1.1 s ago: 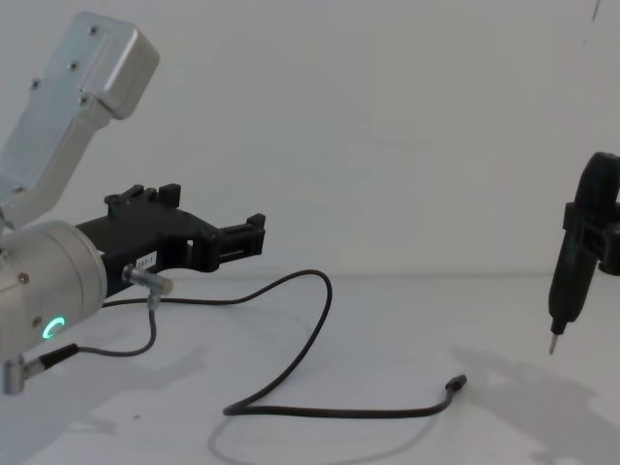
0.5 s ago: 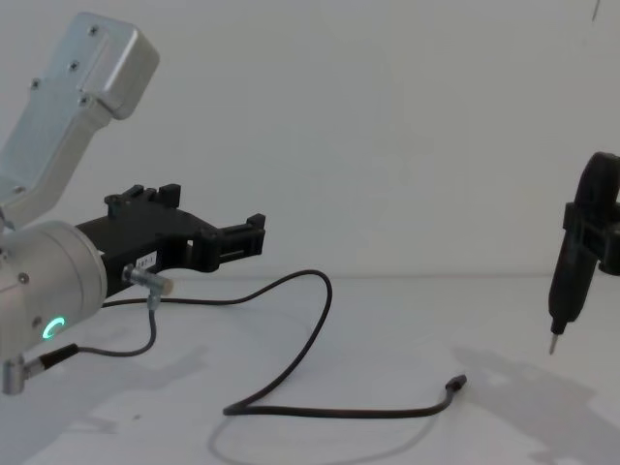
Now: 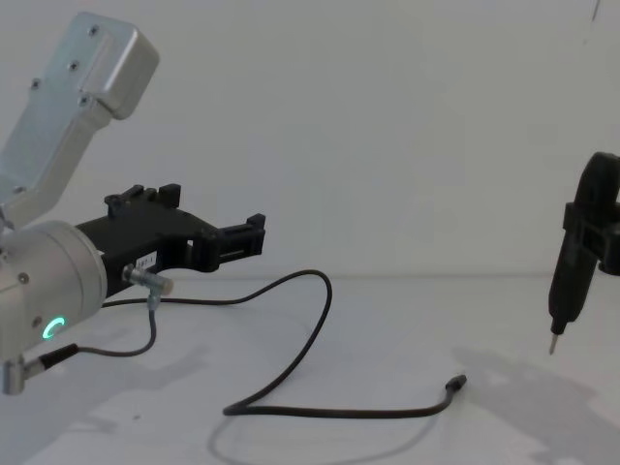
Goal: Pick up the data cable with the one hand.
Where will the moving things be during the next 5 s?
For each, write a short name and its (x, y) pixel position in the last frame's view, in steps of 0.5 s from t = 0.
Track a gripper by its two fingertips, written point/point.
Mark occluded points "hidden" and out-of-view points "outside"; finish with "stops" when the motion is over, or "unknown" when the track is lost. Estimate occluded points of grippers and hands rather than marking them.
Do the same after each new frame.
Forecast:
black data cable: (296, 358) (296, 358) (296, 358) (296, 358) (296, 358) (296, 358) (296, 359) (296, 359) (291, 356) (286, 349) (289, 349)
left gripper: (172, 193)/(258, 224) (194, 201)/(276, 235) (227, 220)/(304, 258) (266, 247)/(334, 298) (307, 285)/(366, 356) (319, 323)/(371, 405) (336, 347)/(391, 425) (354, 372)/(407, 440) (370, 392)/(400, 430) (379, 401)/(387, 416) (383, 399)/(390, 415)
right gripper: (569, 219)/(595, 213) (569, 219)/(595, 213) (569, 219)/(595, 213) (569, 219)/(595, 213) (569, 219)/(595, 213) (569, 219)/(595, 213) (569, 219)/(595, 213) (569, 219)/(595, 213) (569, 219)/(595, 213) (569, 217)/(596, 211) (574, 206)/(599, 201)

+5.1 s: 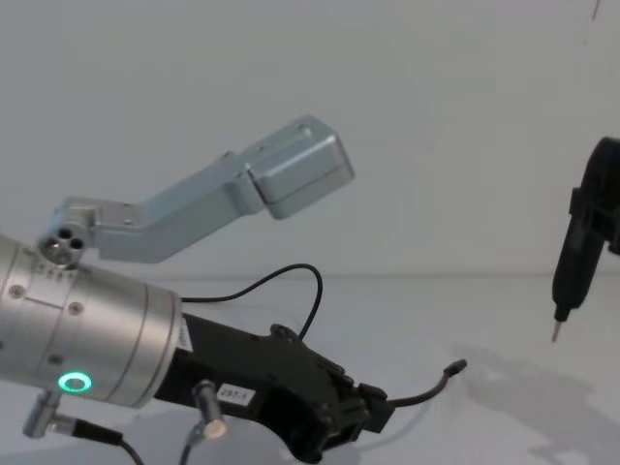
black data cable: (290, 349) (288, 352) (282, 351) (292, 350) (301, 350) stops
black voltage tester pen: (588, 230) (586, 190) (576, 176) (567, 186) (558, 195) (558, 201) (560, 208) (561, 211) (557, 211) (553, 211) (552, 209)
left gripper: (384, 399)/(390, 415) (349, 391)/(354, 406) (334, 383)/(338, 398) (351, 381)/(354, 397) (367, 379)/(371, 396) (371, 378)/(375, 395) stops
right gripper: (574, 203)/(600, 199) (580, 157)/(602, 155) (573, 139)/(591, 140) (562, 148)/(580, 149) (551, 157)/(570, 158) (551, 163)/(568, 164) (552, 169)/(569, 170) (552, 172)/(568, 173) (547, 172)/(565, 173) (544, 171)/(562, 172) (542, 171)/(561, 171)

